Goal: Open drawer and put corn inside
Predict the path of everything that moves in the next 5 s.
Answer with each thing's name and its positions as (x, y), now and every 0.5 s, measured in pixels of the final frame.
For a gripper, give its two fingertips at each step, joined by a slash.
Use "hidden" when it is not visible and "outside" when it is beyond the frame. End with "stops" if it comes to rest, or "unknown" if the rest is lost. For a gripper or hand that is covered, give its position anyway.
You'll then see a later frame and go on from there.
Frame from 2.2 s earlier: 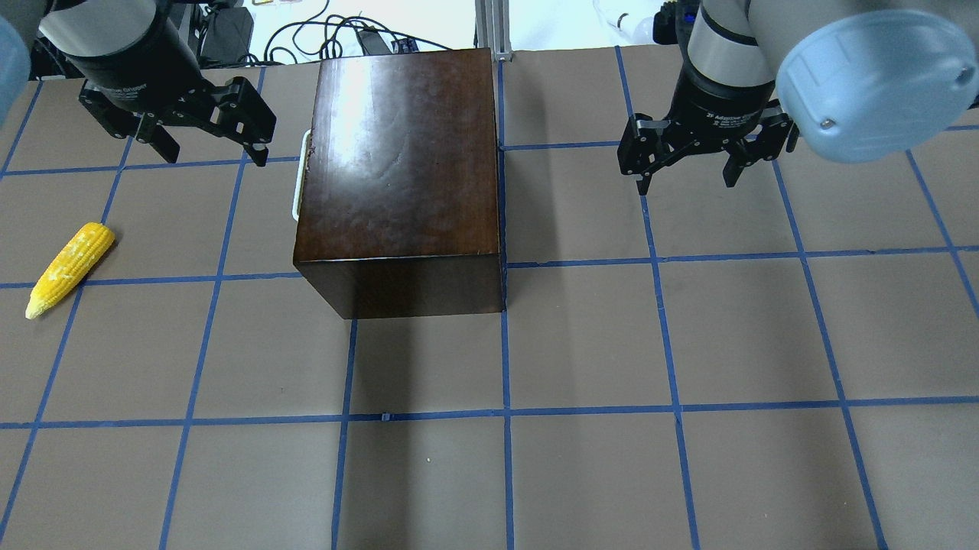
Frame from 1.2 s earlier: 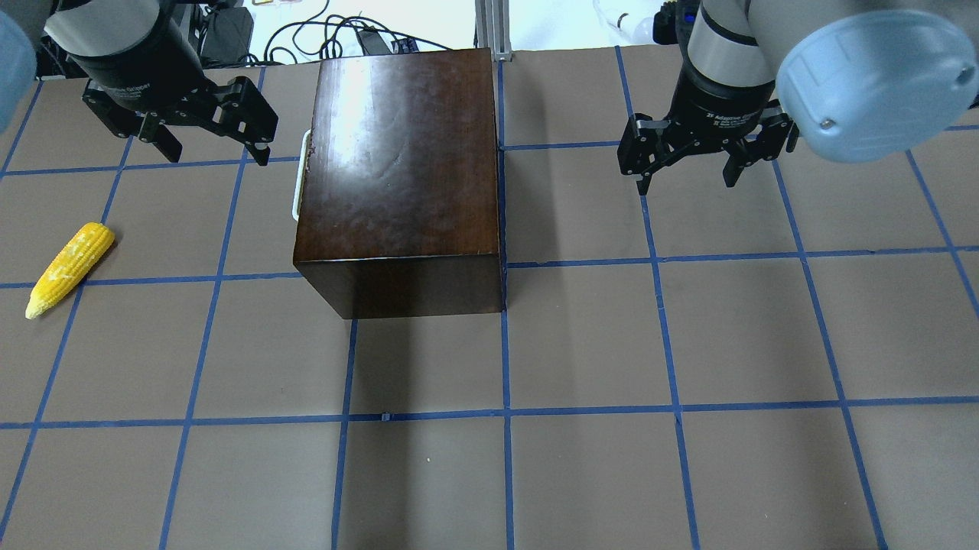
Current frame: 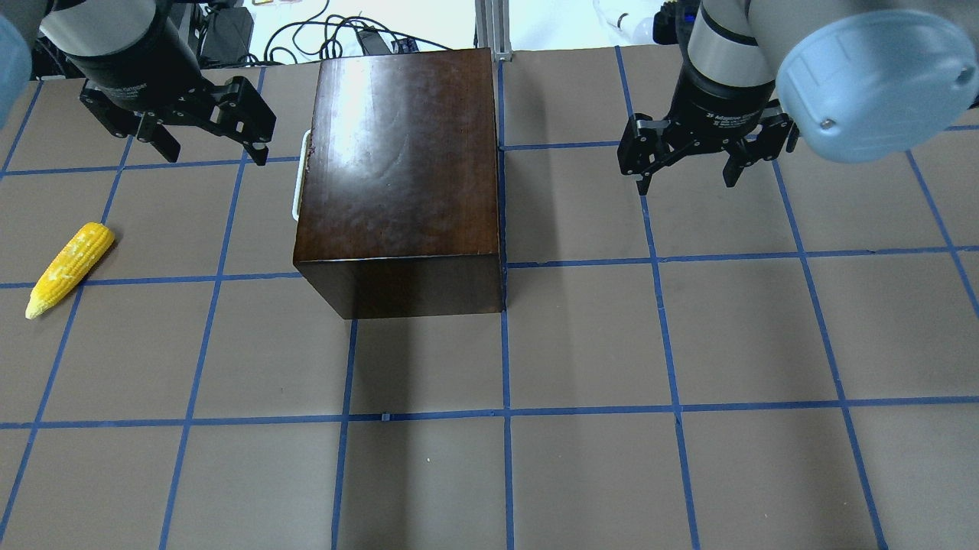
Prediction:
robot's left gripper: (180, 155)/(260, 158) (183, 157)/(263, 159) (185, 157)/(264, 159) (178, 154)/(259, 156) (181, 157)/(261, 158) (175, 150)/(255, 151) (157, 142)/(229, 137) (202, 155)/(258, 151) (230, 173)/(279, 169) (253, 178)/(299, 171) (257, 182)/(302, 175)

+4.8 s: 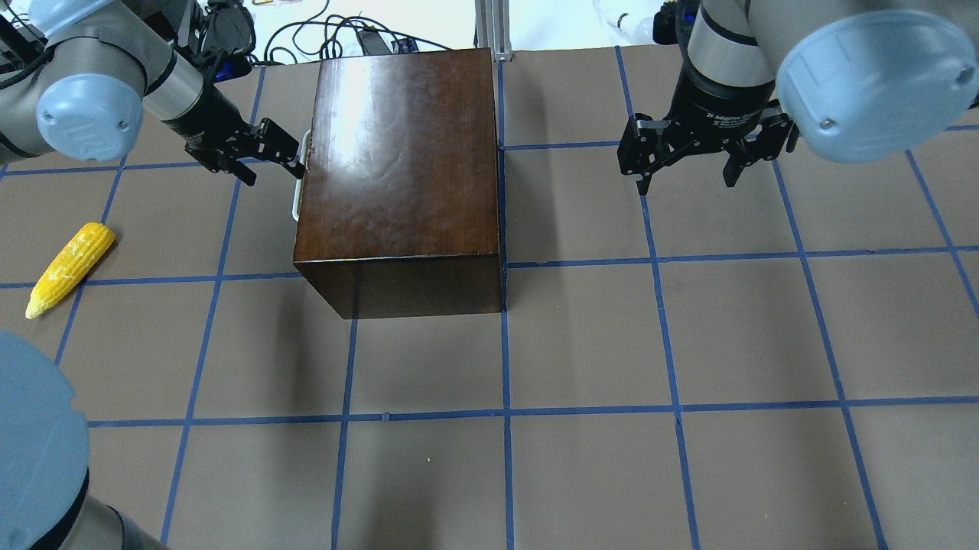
wooden drawer with white handle: (385, 180) (385, 180) (384, 180) (382, 180) (352, 182) (321, 184) (307, 186) (298, 188) stops
robot's left gripper: (255, 180)/(300, 173) (260, 184)/(304, 177) (262, 187)/(306, 180) (263, 187)/(307, 180) (233, 188)/(276, 179) (204, 194)/(246, 182) (181, 197)/(224, 183) (170, 194)/(214, 180) (116, 194)/(167, 187) (34, 218)/(79, 227) (41, 237)/(67, 265)

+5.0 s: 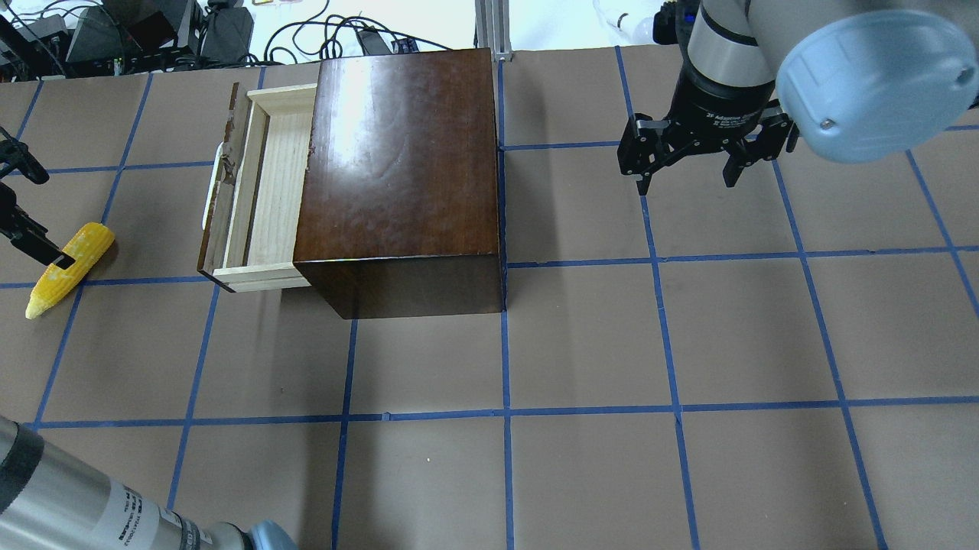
yellow corn cob: (70, 269) (70, 269) (70, 268) (65, 257) (43, 226) (43, 187) (111, 161) (194, 137) (232, 142) (256, 152) (267, 162)
robot's left gripper: (42, 239)/(66, 268) (51, 262)/(75, 288) (55, 266)/(76, 285) (59, 266)/(70, 276) (38, 236)/(46, 244) (37, 186)/(46, 193) (105, 146)/(118, 151) (187, 143)/(201, 145) (224, 150)/(238, 151) (254, 162)/(267, 163) (246, 164)/(284, 165)

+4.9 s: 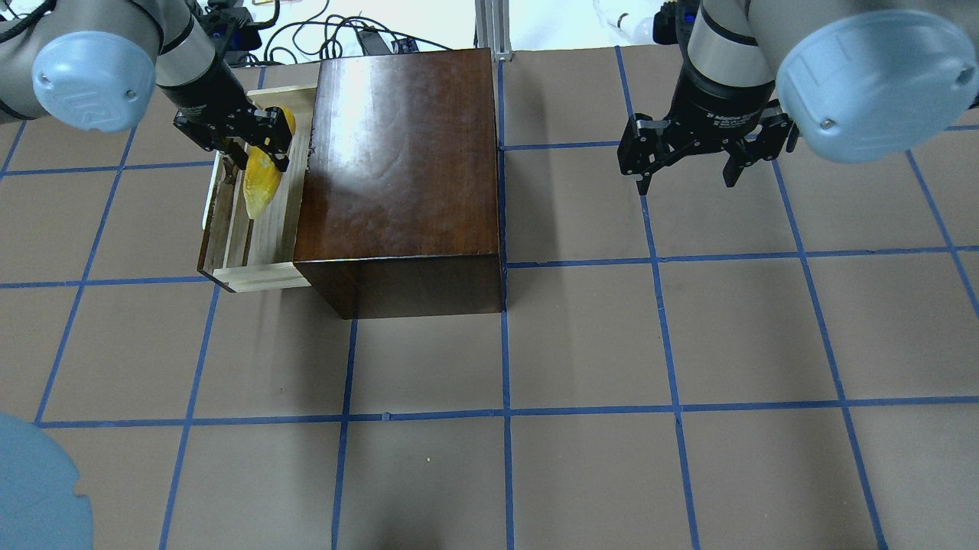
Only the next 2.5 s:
yellow corn cob: (268, 159) (267, 173) (265, 188) (265, 199) stops
robot's left gripper: (253, 166)/(280, 167) (240, 161)/(282, 162) (217, 138)/(271, 141) (191, 108)/(260, 115) (196, 136)/(272, 149) (191, 141)/(269, 153)

